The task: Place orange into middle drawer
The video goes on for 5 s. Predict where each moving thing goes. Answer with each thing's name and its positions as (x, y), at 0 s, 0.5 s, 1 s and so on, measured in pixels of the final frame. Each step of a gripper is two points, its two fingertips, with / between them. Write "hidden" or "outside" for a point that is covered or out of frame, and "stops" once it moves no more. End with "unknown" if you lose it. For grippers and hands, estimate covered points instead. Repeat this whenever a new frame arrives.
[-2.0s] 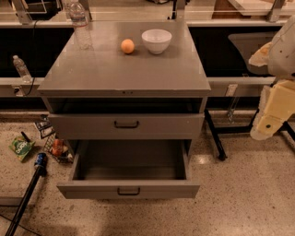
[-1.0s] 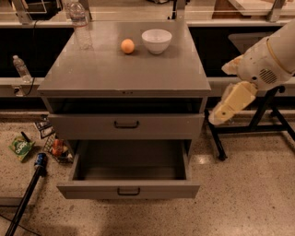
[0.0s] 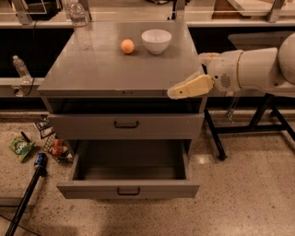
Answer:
robot gripper: (170, 94)/(199, 57) (167, 94)/(195, 57) (157, 89)/(185, 56) (145, 80)/(172, 53) (130, 71)/(159, 49) (120, 66)/(150, 45) (112, 60)/(142, 41) (109, 56)/(138, 39) (106, 54)/(136, 38) (110, 50)/(131, 40) (114, 50)/(130, 41)

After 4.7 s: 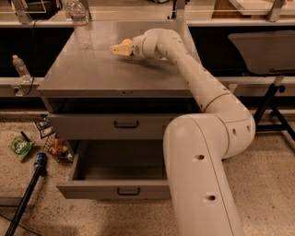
orange: (128, 46) (129, 47) (129, 48) (133, 53) (142, 66) (152, 82) (157, 104) (157, 121) (154, 127) (152, 133) (147, 145)
robot gripper: (112, 49)/(130, 40) (115, 50)/(130, 41) (119, 51)/(130, 41) (124, 56)/(133, 46) (134, 70)/(140, 58) (144, 88)/(149, 73) (149, 110)/(154, 95) (148, 126)/(154, 112) (146, 131)/(152, 119) (143, 137)/(150, 125) (139, 149)/(146, 139)

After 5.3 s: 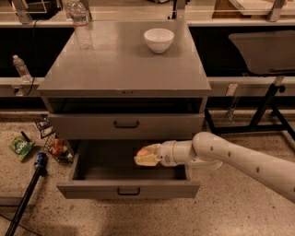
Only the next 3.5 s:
orange: (143, 156) (141, 161) (140, 164) (140, 165) (141, 167) (142, 169) stops
robot gripper: (136, 160)/(142, 149) (133, 165)/(140, 155) (132, 167)/(140, 157) (132, 168)/(140, 158) (132, 170)/(144, 157) (132, 172)/(150, 154) (139, 166)/(152, 154) (155, 162)/(160, 156)

